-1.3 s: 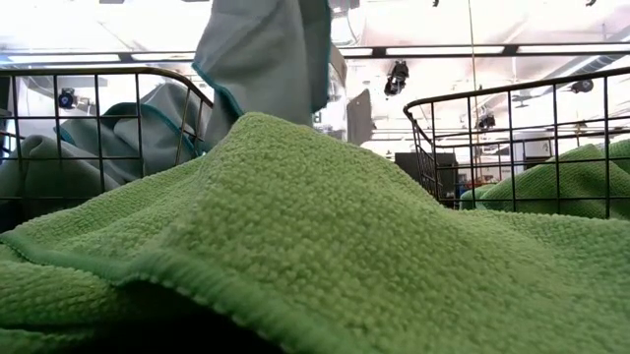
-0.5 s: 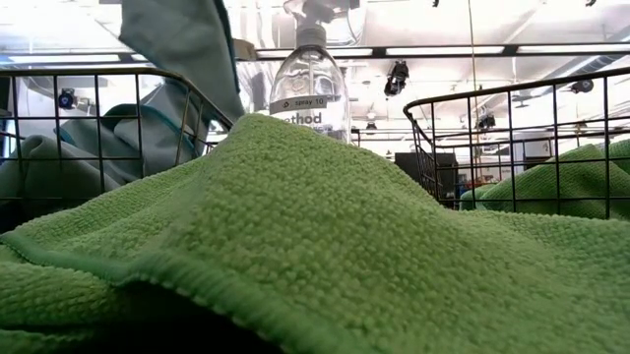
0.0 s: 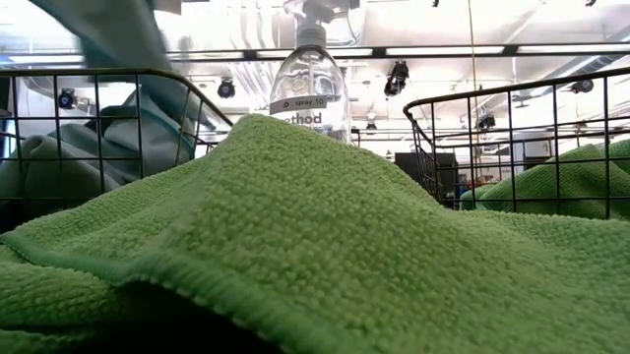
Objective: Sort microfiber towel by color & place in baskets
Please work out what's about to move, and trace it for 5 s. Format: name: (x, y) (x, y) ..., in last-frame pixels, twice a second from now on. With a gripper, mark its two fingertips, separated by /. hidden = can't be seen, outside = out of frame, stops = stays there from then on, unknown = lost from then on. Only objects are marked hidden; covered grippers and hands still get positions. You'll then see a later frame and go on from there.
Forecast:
gray towel with teal trim: (118, 51) (101, 60) (83, 68) (71, 79) (82, 101) (87, 110) stops
robot's right gripper: outside outside outside outside outside/(358, 11) outside (374, 16)/(380, 51) (297, 45)/(313, 84) (281, 100)/(300, 145) (319, 118)/(335, 171) (313, 212)/(327, 238)

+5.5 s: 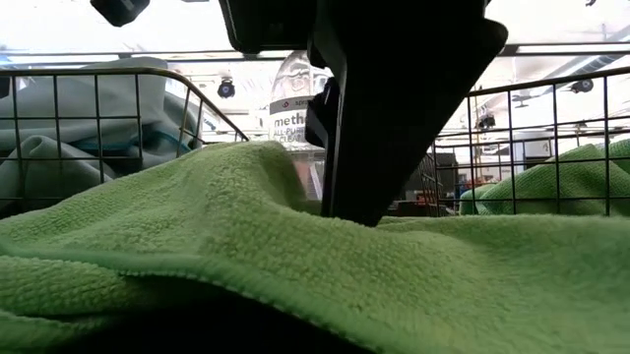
green microfiber towel: (320, 256) (320, 257) (321, 254) (322, 241) (320, 208) (317, 176) (347, 145) (338, 80) (387, 51) (415, 34) (468, 77)
robot's right gripper: (301, 233)/(300, 242) (318, 256)/(307, 256) (324, 267)/(321, 266) (287, 197)/(287, 197) outside outside outside outside outside outside outside

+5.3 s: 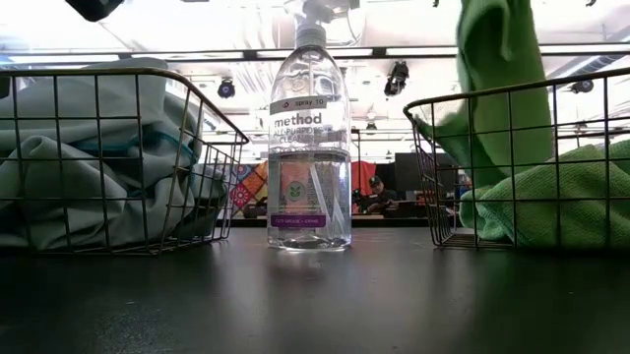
green microfiber towel: (500, 103) (517, 113) (534, 123) (551, 133) (542, 163) (537, 185) stops
robot's right gripper: outside (558, 8)/(558, 8) (583, 55)/(583, 55) (582, 56)/(582, 56) (578, 53)/(583, 59) (541, 14)/(548, 34) outside outside outside outside outside

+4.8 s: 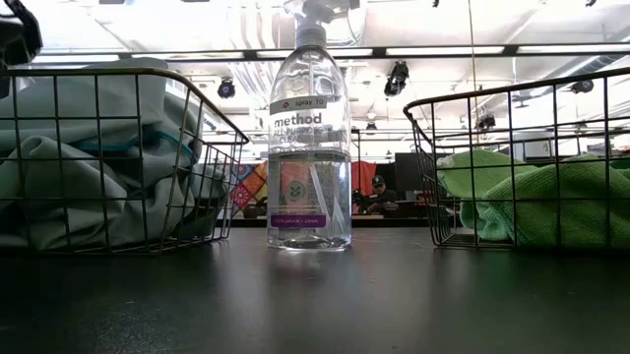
gray towel with teal trim: (87, 110) (87, 110) (79, 94) (79, 116) (89, 146) stops

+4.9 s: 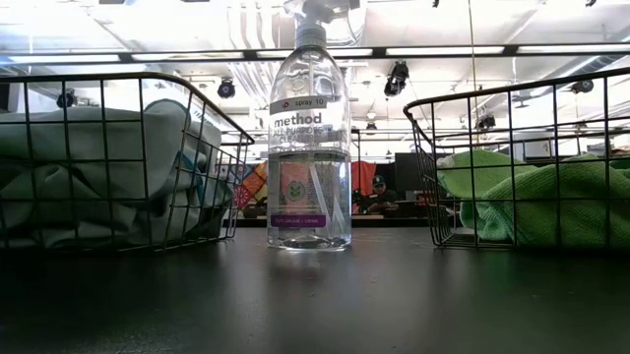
second green microfiber towel: hidden hidden hidden hidden hidden hidden hidden hidden (76, 45) (124, 22) (160, 16)

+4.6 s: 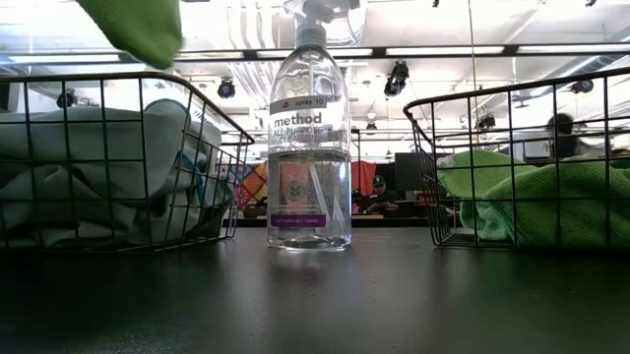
second green microfiber towel: (134, 18) (166, 16) (199, 14) (231, 12) (233, 12) (235, 13) (239, 14) (251, 18) (257, 22) (250, 26) (249, 27)

